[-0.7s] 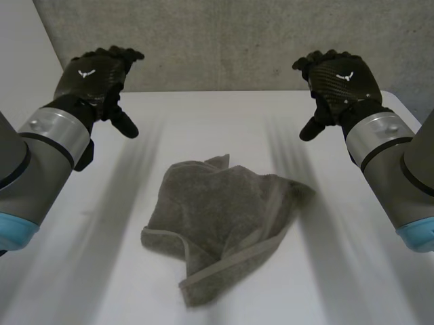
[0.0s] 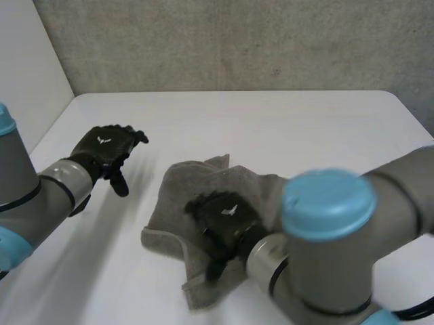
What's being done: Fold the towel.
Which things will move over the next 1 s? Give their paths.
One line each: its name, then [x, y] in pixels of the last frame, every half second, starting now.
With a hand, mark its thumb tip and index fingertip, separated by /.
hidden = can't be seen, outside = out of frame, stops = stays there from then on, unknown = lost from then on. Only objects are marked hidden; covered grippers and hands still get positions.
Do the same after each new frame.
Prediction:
gray towel: [220, 222] [230, 209] [245, 186]
left robot hand: [123, 193]/[146, 141] [127, 216]/[149, 165] [153, 230]/[172, 189]
right robot hand: [211, 278]/[188, 209] [231, 258]/[211, 215] [277, 168]/[268, 149]

